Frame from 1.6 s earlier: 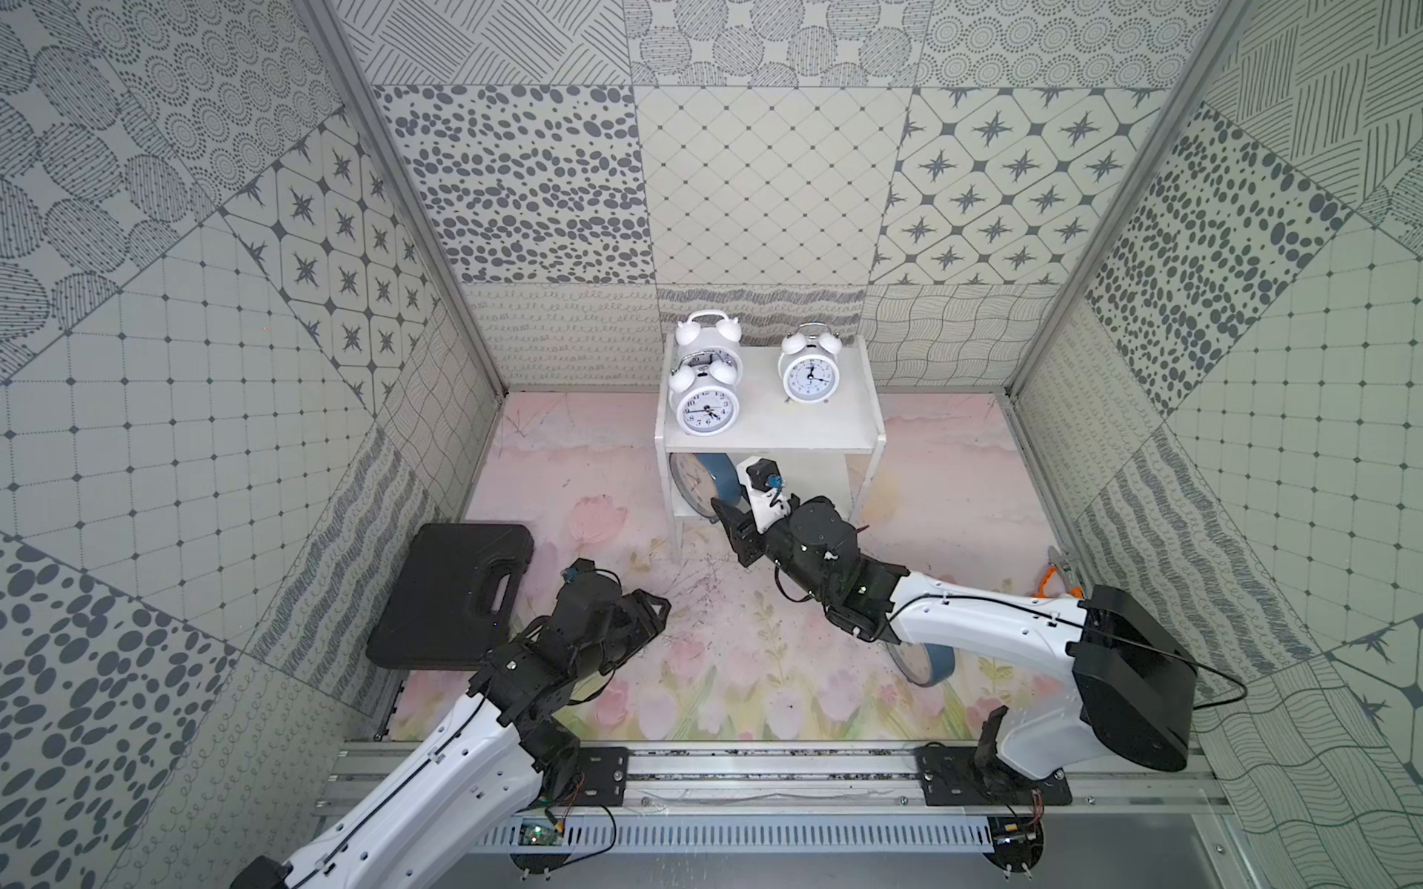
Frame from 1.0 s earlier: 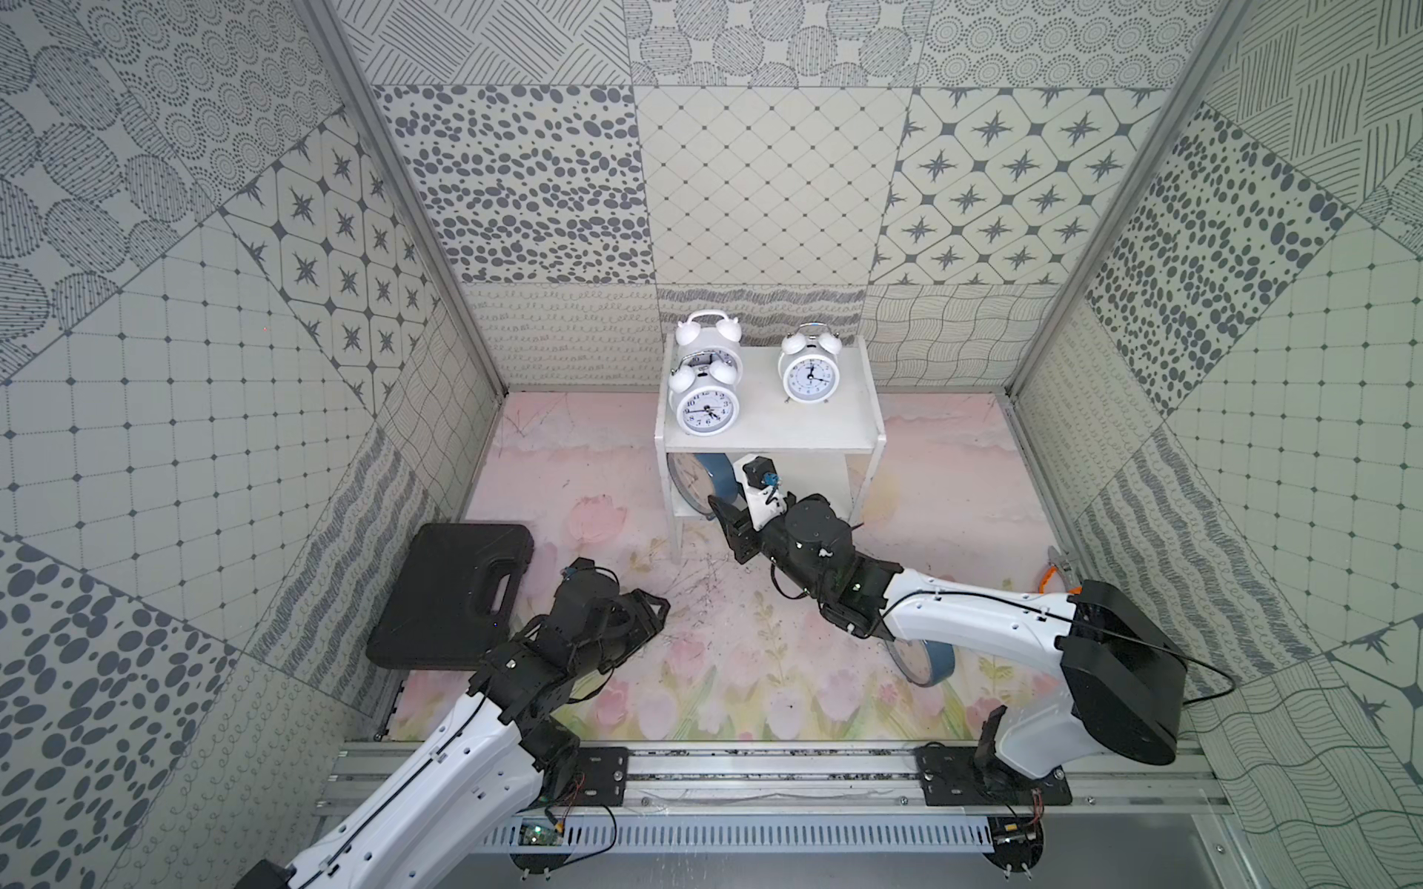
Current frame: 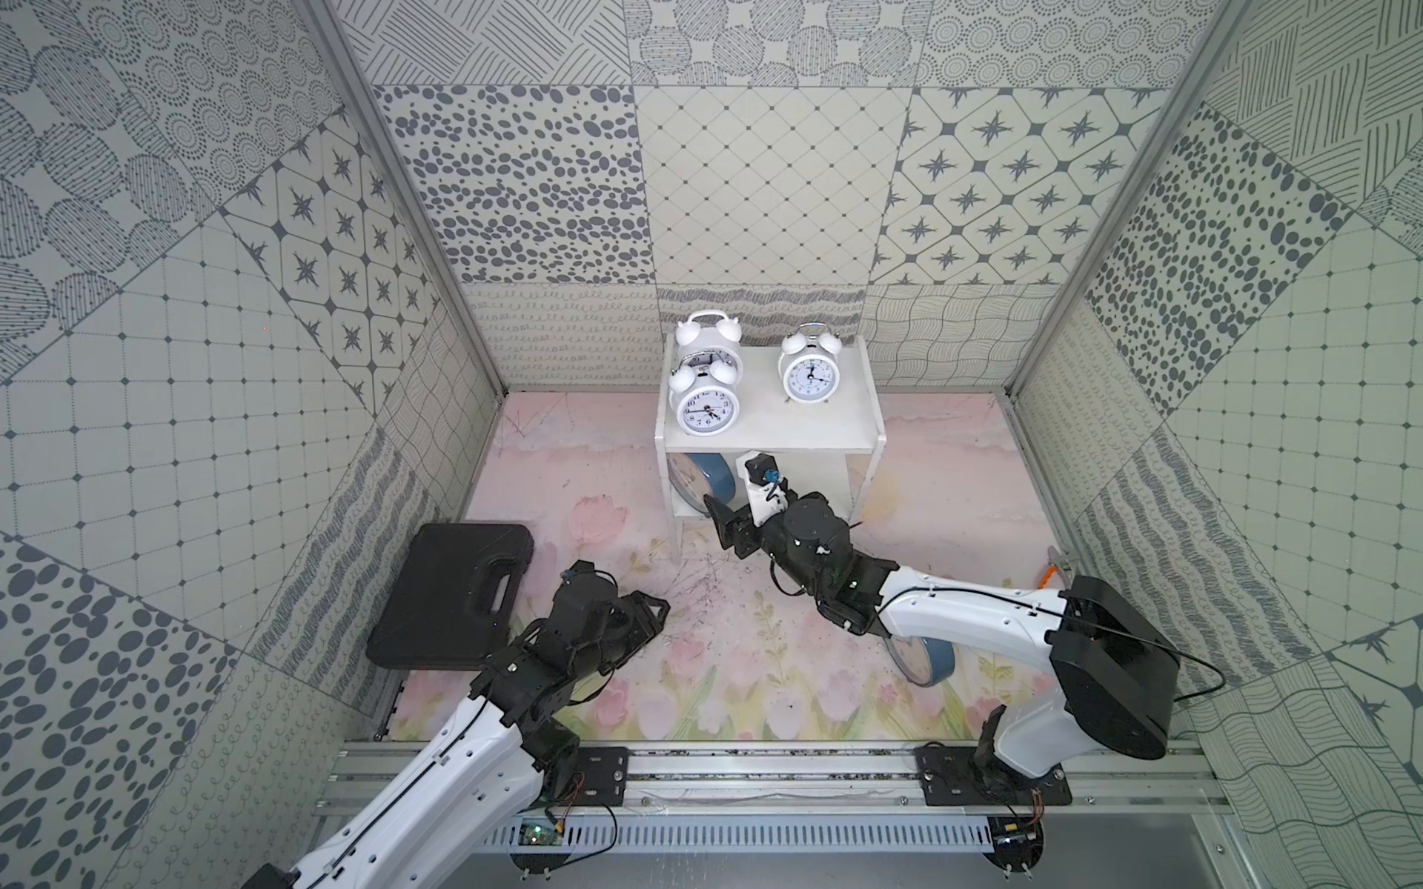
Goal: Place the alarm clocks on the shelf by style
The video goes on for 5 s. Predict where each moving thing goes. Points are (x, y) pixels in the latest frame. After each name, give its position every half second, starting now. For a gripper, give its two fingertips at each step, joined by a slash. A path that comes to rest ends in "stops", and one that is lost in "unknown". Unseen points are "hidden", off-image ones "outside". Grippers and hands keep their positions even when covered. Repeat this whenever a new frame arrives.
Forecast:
robot's left gripper: (644, 626)/(667, 606) (644, 626)/(666, 605) (642, 625)/(665, 604) (643, 625)/(665, 605) (642, 624)/(665, 604) (641, 623)/(664, 602) (639, 624)/(662, 603) (637, 622)/(660, 601) (646, 623)/(668, 604) (666, 631)/(688, 614) (676, 621)/(697, 604)
robot's right gripper: (706, 497)/(744, 475) (713, 491)/(752, 471) (724, 481)/(761, 464) (734, 478)/(769, 464) (740, 475)/(774, 463) (742, 471)/(779, 461) (746, 470)/(782, 461) (789, 497)/(833, 487) (877, 579)/(936, 580) (902, 620)/(961, 627) (902, 638)/(943, 642)

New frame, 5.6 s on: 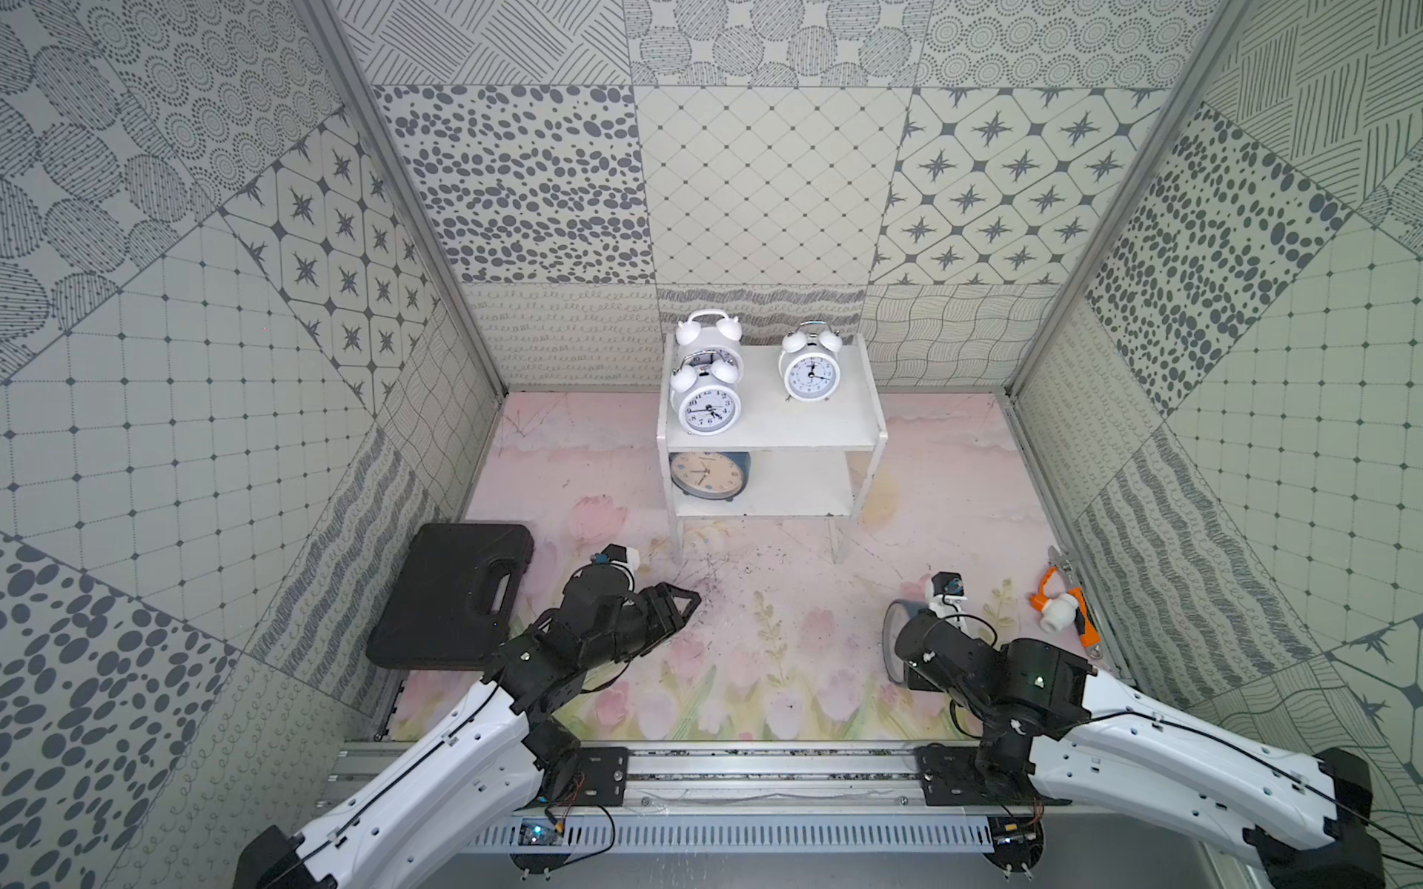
blue round alarm clock: (914, 645) (821, 656) (758, 642) (756, 640) (750, 623) (743, 605) (738, 591) (738, 591) (741, 600) (753, 600) (762, 602)
robot's left gripper: (677, 615)/(699, 598) (701, 610)/(722, 595) (737, 599)/(739, 596) (746, 606)/(744, 607) (736, 597)/(735, 599) (719, 575)/(719, 575) (713, 569)/(713, 568) (713, 567)/(711, 566) (714, 575)/(714, 573) (723, 586)/(724, 584) (723, 583)/(724, 584)
robot's right gripper: (903, 644)/(931, 646) (828, 660)/(845, 647) (776, 641)/(781, 628) (776, 634)/(778, 622) (776, 611)/(784, 591) (766, 625)/(780, 608) (769, 605)/(777, 595) (766, 602)/(770, 597) (775, 603)/(784, 595) stops

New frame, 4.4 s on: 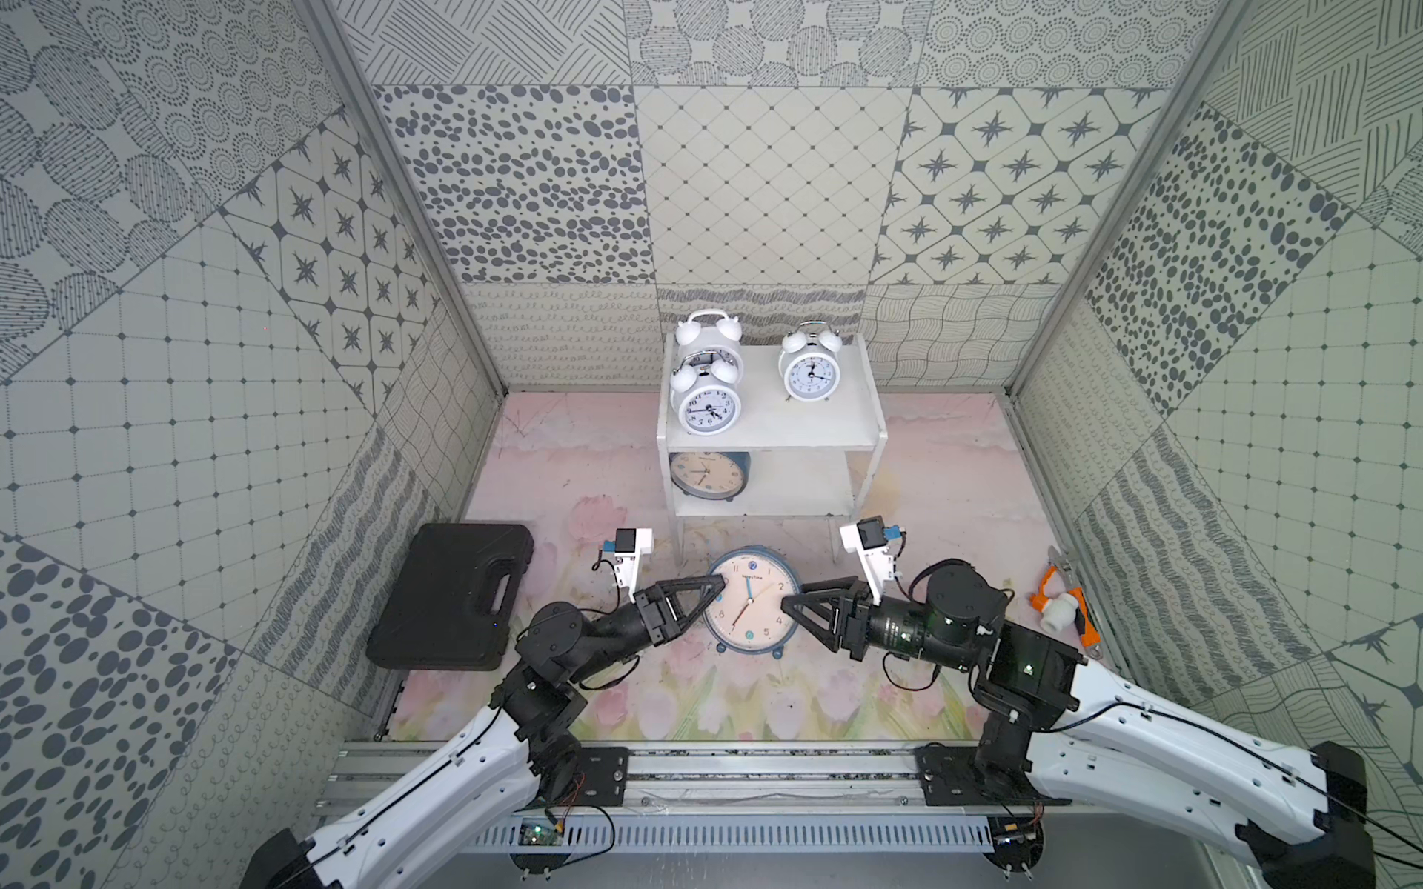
blue round alarm clock: (751, 600) (760, 602) (769, 603) (778, 605) (781, 614) (783, 622) (785, 621) (795, 603) (807, 578) (820, 552) (818, 532)
robot's left gripper: (722, 585)/(723, 583) (723, 583)/(723, 585) (731, 583)/(731, 584) (746, 584)/(747, 584) (750, 589)/(751, 591) (749, 595)/(751, 598) (744, 595)/(749, 601) (703, 569)/(726, 562) (647, 589)/(681, 570) (648, 605)/(686, 586) (645, 610)/(683, 591)
robot's right gripper: (783, 601)/(794, 591) (784, 602)/(793, 594) (790, 636)/(800, 618) (796, 642)/(803, 624) (806, 638)/(811, 625) (811, 644)/(816, 631) (814, 641)/(819, 630) (820, 630)/(832, 619) (831, 606)/(848, 593) (834, 576)/(853, 564) (836, 554)/(858, 543)

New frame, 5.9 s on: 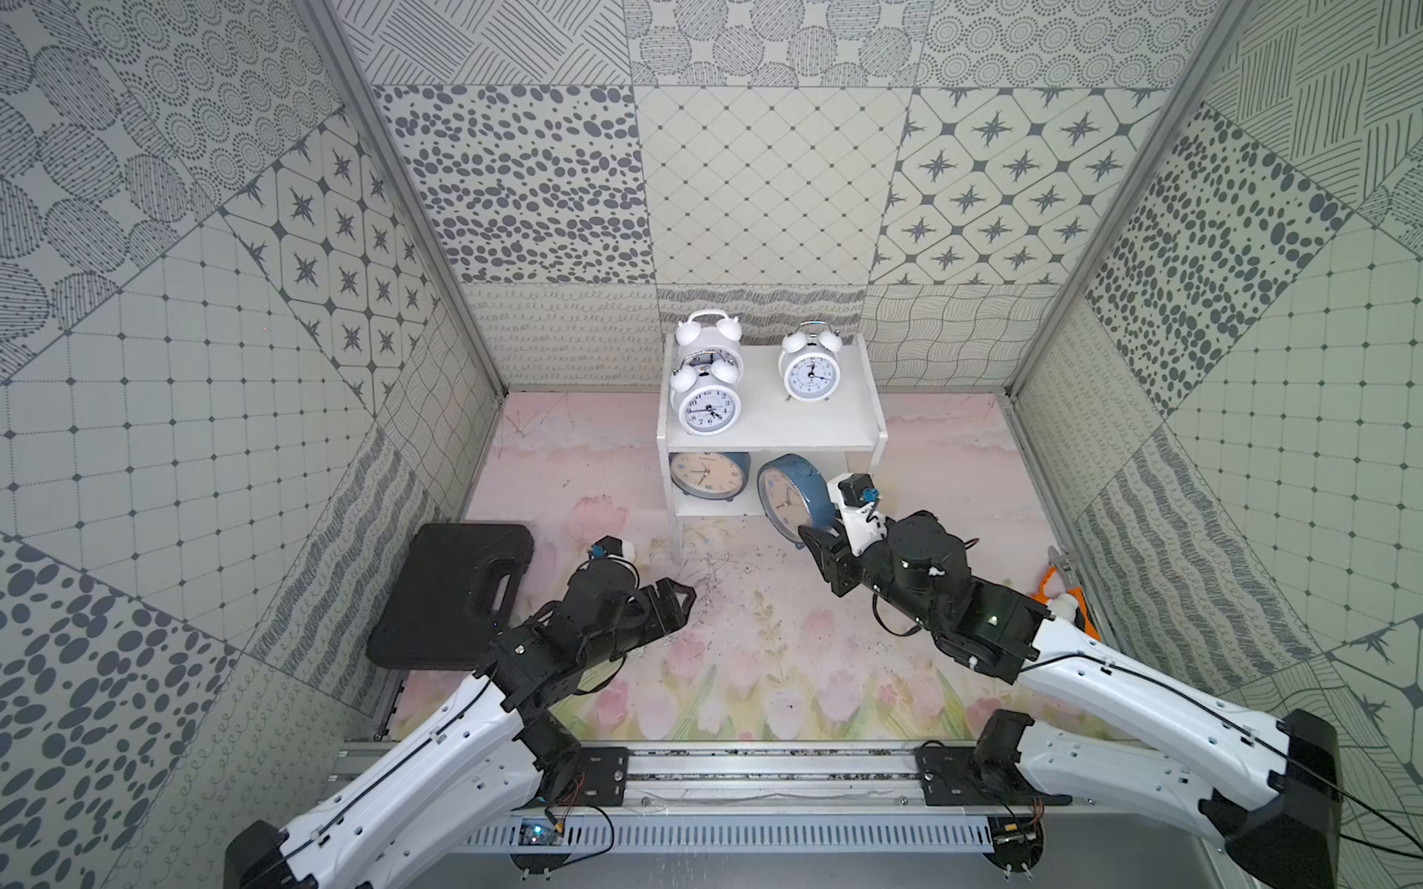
robot's right gripper: (800, 529)/(823, 514) (792, 519)/(815, 506) (792, 512)/(815, 500) (790, 504)/(814, 492) (787, 504)/(818, 490) (789, 499)/(814, 487) (783, 499)/(818, 483) (799, 495)/(836, 481) (812, 496)/(848, 485) (820, 513)/(837, 505) (788, 524)/(804, 515)

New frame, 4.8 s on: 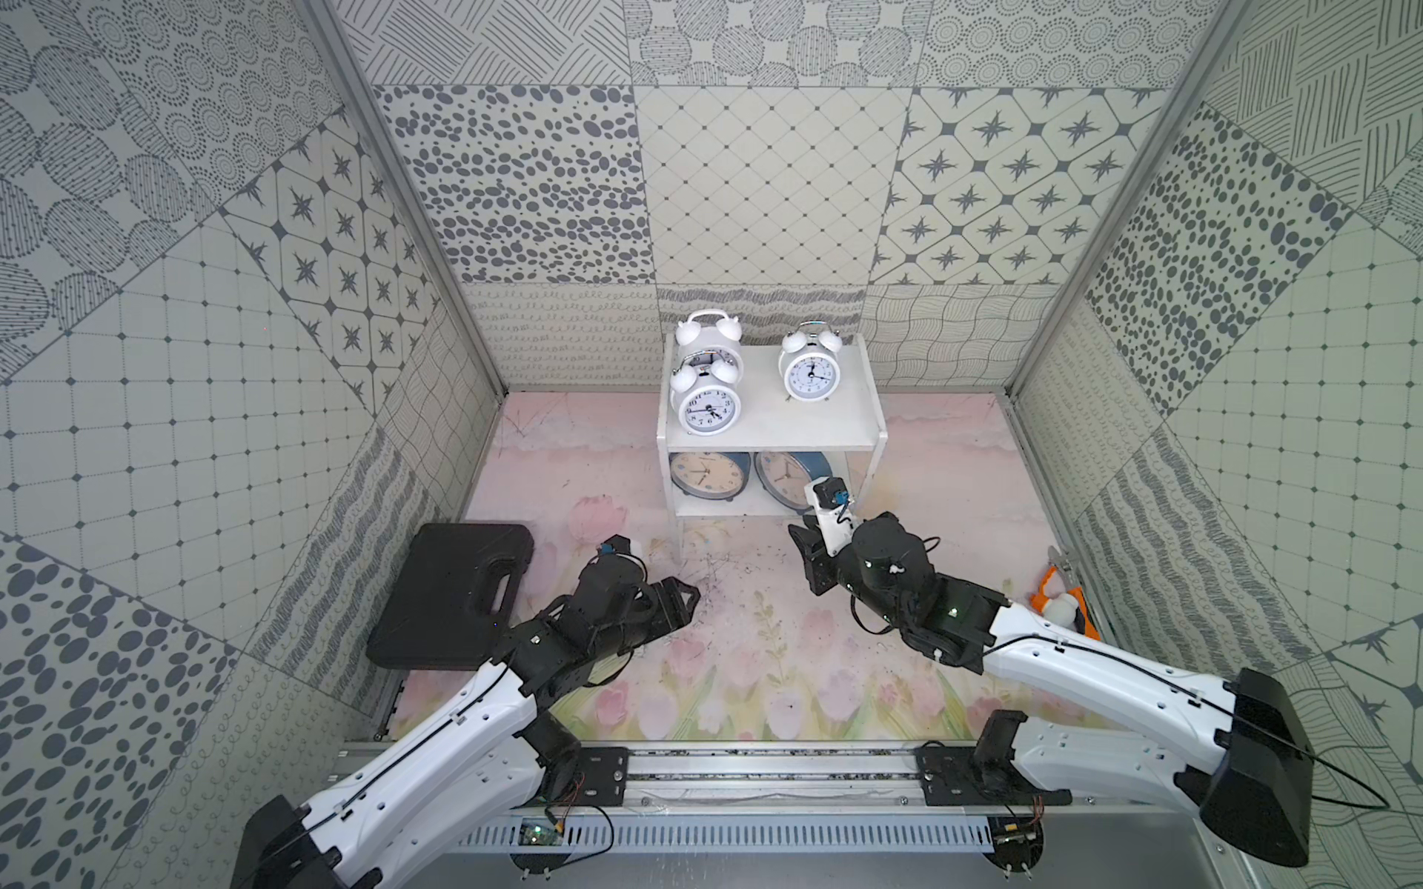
robot's left gripper: (663, 610)/(697, 593) (662, 609)/(695, 592) (657, 609)/(689, 591) (655, 611)/(687, 593) (654, 612)/(686, 594) (654, 608)/(687, 590) (634, 554)/(678, 534) (515, 455)/(573, 420) (505, 552)/(558, 525) (512, 568)/(564, 543) (534, 533)/(586, 517)
robot's right gripper: (789, 529)/(804, 520) (795, 510)/(811, 502) (811, 495)/(829, 490) (816, 491)/(835, 486) (819, 488)/(839, 483) (824, 492)/(848, 486) (855, 503)/(899, 484) (942, 438)/(998, 446) (966, 540)/(1025, 566) (959, 544)/(1019, 564) (922, 511)/(974, 520)

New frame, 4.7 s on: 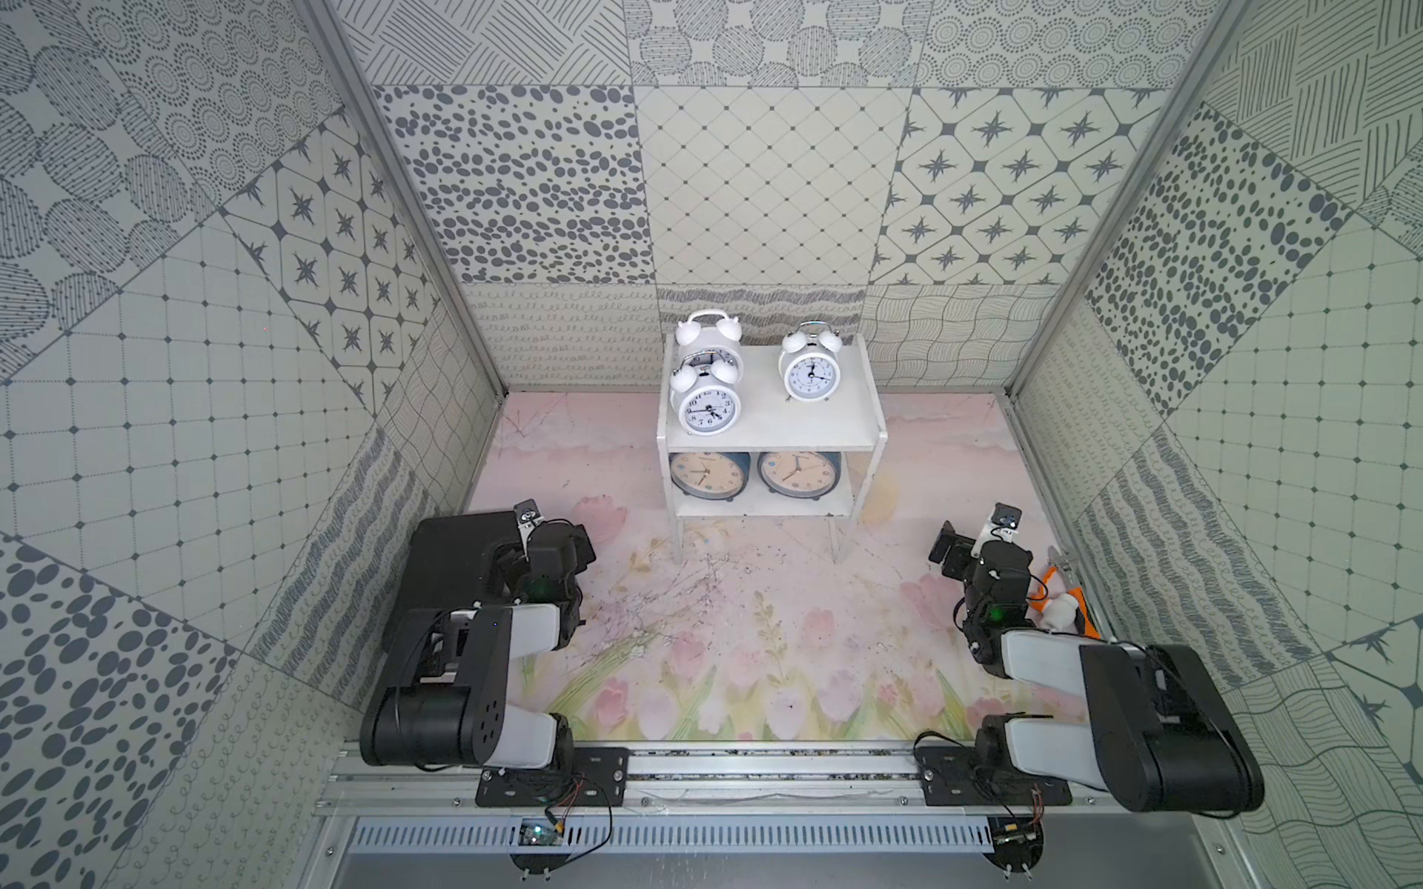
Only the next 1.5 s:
robot's left gripper: (519, 552)/(571, 531) (545, 524)/(598, 511) stops
robot's right gripper: (945, 525)/(1001, 541) (919, 496)/(971, 502) stops

